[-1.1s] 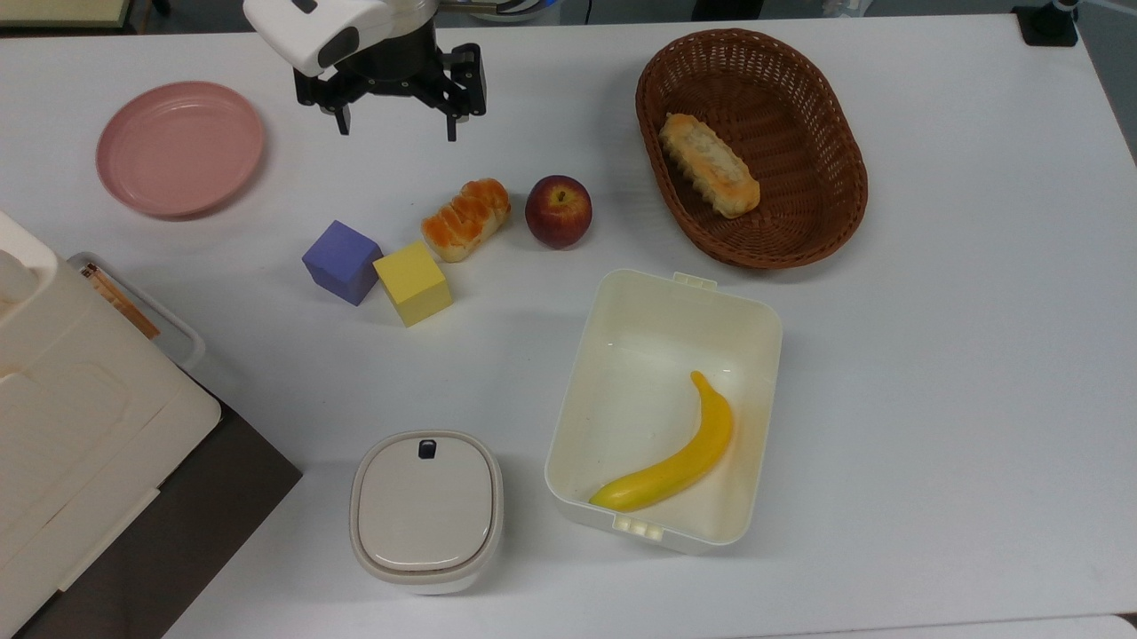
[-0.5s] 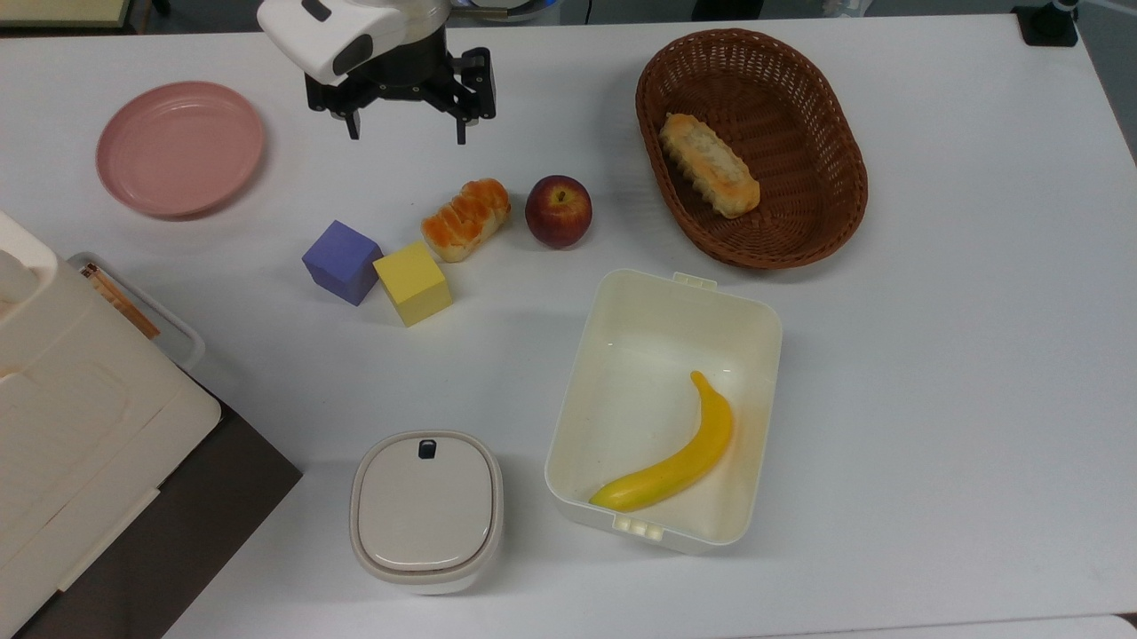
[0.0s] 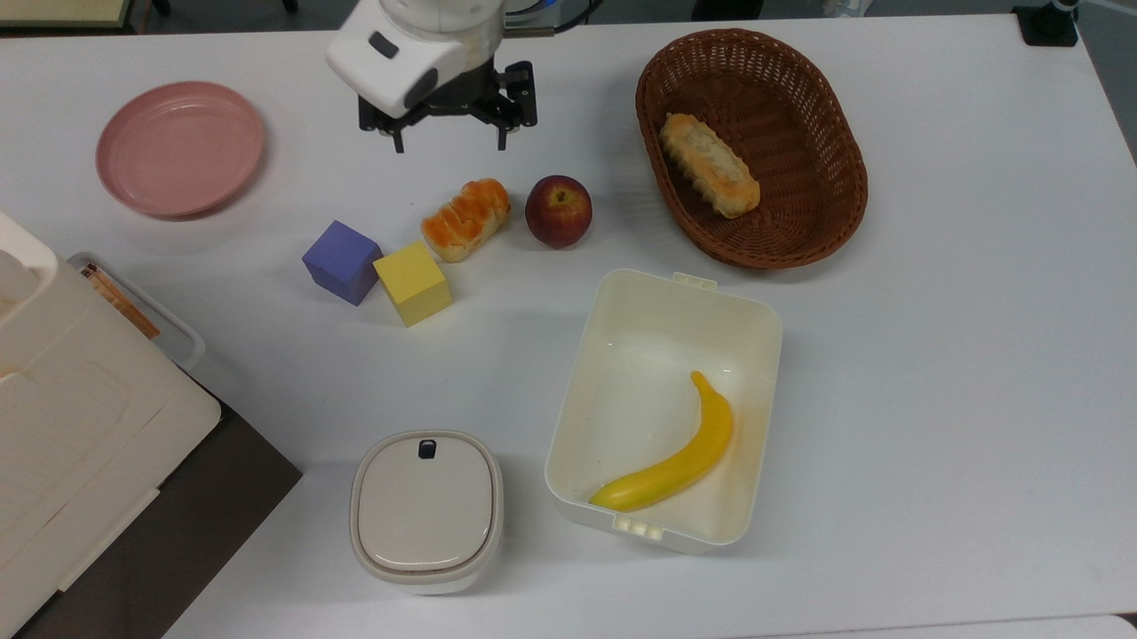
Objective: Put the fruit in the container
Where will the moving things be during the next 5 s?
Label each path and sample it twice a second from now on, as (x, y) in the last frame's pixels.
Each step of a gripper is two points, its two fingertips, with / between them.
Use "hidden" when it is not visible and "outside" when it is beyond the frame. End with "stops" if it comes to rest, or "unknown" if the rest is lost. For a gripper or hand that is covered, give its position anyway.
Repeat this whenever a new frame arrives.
red apple: (558, 211) (558, 211) (558, 211) (558, 211) (557, 212) (545, 218) (562, 226) (643, 310) (677, 390) (659, 405) (657, 428)
gripper: (405, 143)/(496, 141) (443, 154)/(525, 133) (492, 179)/(564, 153) (523, 200)/(591, 176) (526, 219)/(590, 196) (514, 218)/(573, 201) (515, 205)/(588, 200) (618, 266)/(697, 274) (614, 275)/(708, 286) (499, 182)/(592, 181) (412, 163)/(507, 168)

